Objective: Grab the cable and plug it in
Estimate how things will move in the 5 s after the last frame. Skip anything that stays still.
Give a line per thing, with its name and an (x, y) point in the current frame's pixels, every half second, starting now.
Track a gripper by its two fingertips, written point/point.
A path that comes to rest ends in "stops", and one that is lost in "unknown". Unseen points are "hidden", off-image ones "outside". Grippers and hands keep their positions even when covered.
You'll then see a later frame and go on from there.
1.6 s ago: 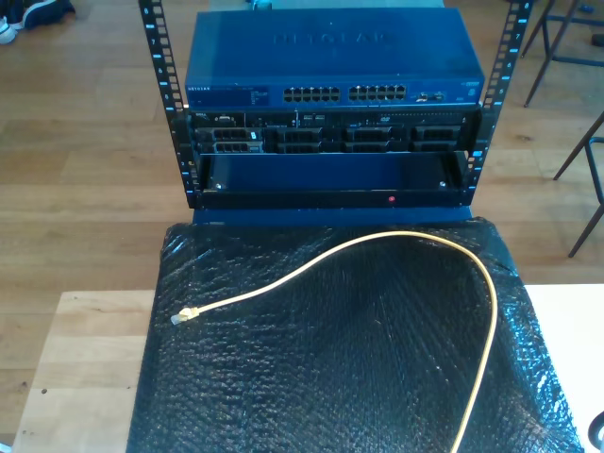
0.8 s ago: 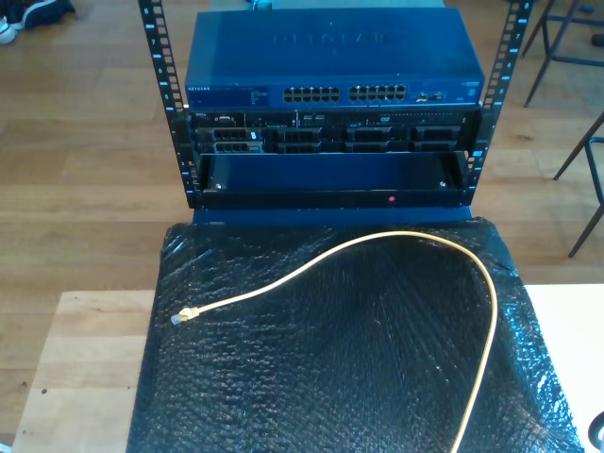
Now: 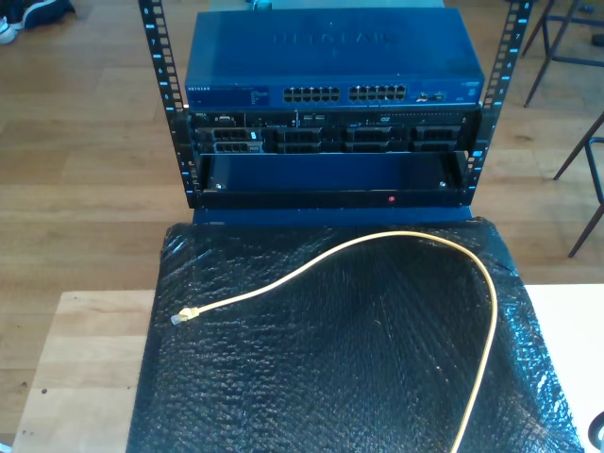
robot's right gripper: outside outside outside outside outside outside outside outside outside outside (568, 223)/(555, 169)

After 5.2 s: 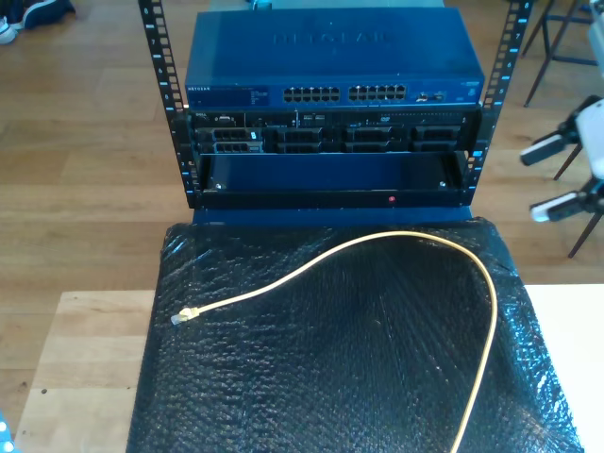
robot's left gripper: outside outside outside outside (62, 451)/outside (68, 442)/outside stops
robot's right gripper: (548, 216)/(537, 162) (485, 211)/(477, 160) (416, 218)/(409, 166) (356, 237)/(346, 186) (324, 258)/(312, 209) (285, 270)/(270, 221) (236, 287)/(221, 241) (228, 306)/(211, 261) (215, 315)/(198, 270) (210, 326)/(191, 283) (216, 328)/(201, 285)

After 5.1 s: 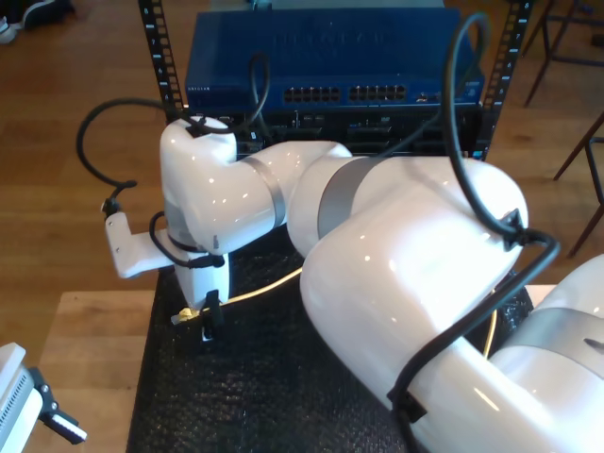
yellow ethernet cable: (401, 233) (401, 233) (401, 233) (401, 233) (401, 233) (401, 233) (401, 234) (404, 235) (428, 235) (465, 241) (493, 253)
robot's left gripper: (69, 443)/outside (70, 444)/outside (70, 444)/outside (70, 444)/outside (70, 444)/outside (70, 444)/outside (70, 444)/outside (69, 443)/outside (72, 433)/outside (116, 390)/outside (200, 351)/(177, 413)
robot's right gripper: (213, 330)/(198, 288) (211, 322)/(196, 280) (210, 325)/(197, 286) (208, 326)/(198, 298) (207, 324)/(199, 302) (208, 322)/(201, 303) (207, 319)/(202, 307) (205, 317)/(202, 311) (239, 287)/(237, 281) (292, 266)/(291, 259) (331, 249)/(330, 242)

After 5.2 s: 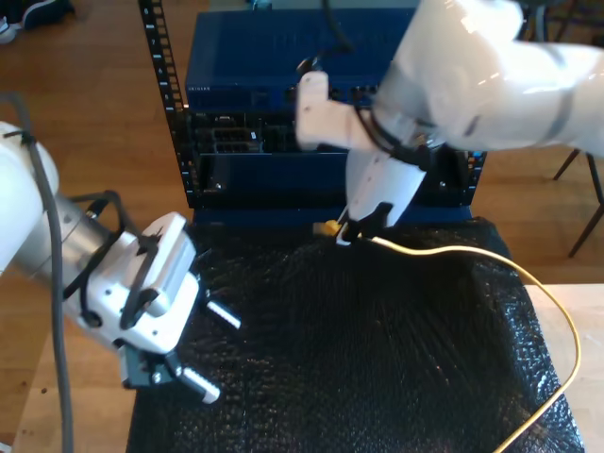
yellow ethernet cable: (500, 259) (512, 272) (513, 269) (513, 269) (509, 273) (506, 276) (501, 277) (496, 279) stops
robot's left gripper: (225, 333)/(205, 394) (299, 271)/(287, 325) (324, 237)/(318, 290) (345, 197)/(345, 248) (351, 189)/(351, 241) (352, 184)/(351, 236) (355, 188)/(353, 241) (356, 189)/(354, 242) (356, 189)/(354, 242) (357, 195)/(355, 241) (352, 200)/(351, 232)
robot's right gripper: (351, 237)/(351, 229) (390, 223)/(391, 215) (423, 210)/(424, 202) (428, 198)/(429, 191) (426, 196)/(426, 188) (423, 210)/(423, 203) (411, 222)/(411, 215) (395, 223)/(395, 215) (388, 213)/(388, 206) (382, 218)/(382, 211) (384, 222)/(384, 215)

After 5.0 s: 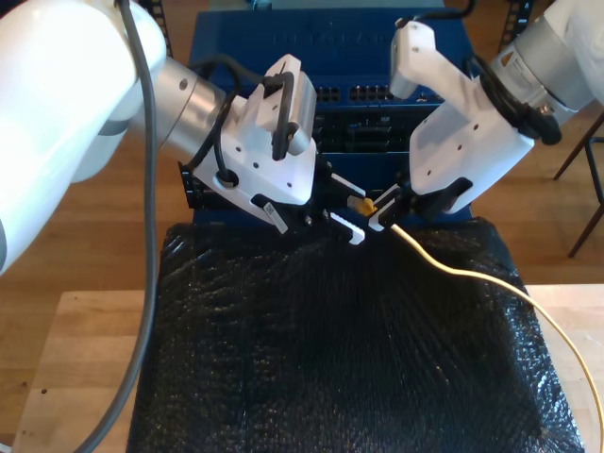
robot's left gripper: (352, 200)/(351, 232) (361, 193)/(361, 220) (354, 190)/(355, 216) (353, 193)/(353, 215) (353, 196)/(354, 214) (354, 198)/(355, 212) (356, 205)/(356, 211) (356, 205)/(357, 212) (357, 192)/(358, 199) (354, 185)/(354, 191) (358, 174)/(358, 177)
robot's right gripper: (384, 222)/(384, 215) (384, 221)/(385, 213) (387, 218)/(387, 210) (387, 216)/(388, 208) (387, 218)/(387, 210) (387, 218)/(387, 210) (386, 218)/(387, 210) (390, 224)/(391, 198) (413, 214)/(409, 160) (430, 202)/(418, 132) (438, 199)/(426, 116)

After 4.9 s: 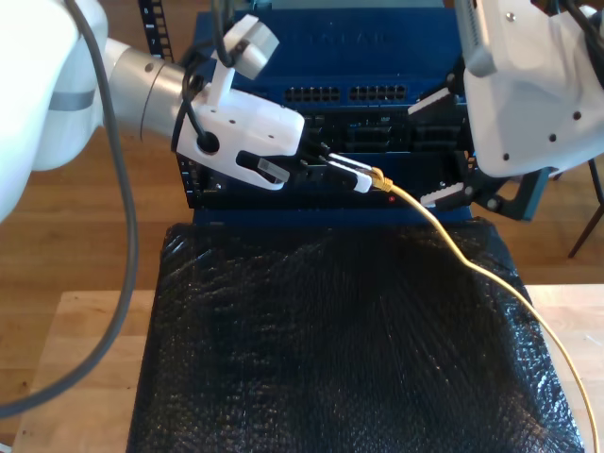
yellow ethernet cable: (497, 278) (496, 277) (490, 278) (485, 272) (481, 267) (478, 269) (475, 270) (471, 270) (467, 260) stops
robot's left gripper: (359, 179)/(359, 183) (362, 168)/(360, 171) (354, 154)/(352, 155) (346, 153)/(343, 154) (330, 139)/(326, 140) (329, 142)/(324, 143) (328, 144)/(323, 144) (326, 146)/(321, 146) (323, 132)/(317, 132) stops
robot's right gripper: (437, 199)/(425, 118) (428, 191)/(416, 104) (424, 175)/(415, 76) (404, 181)/(395, 80) (399, 182)/(387, 78) (389, 173)/(384, 70) (367, 179)/(362, 77) (359, 193)/(352, 93) (365, 164)/(365, 72) (356, 160)/(355, 83) (355, 150)/(355, 92)

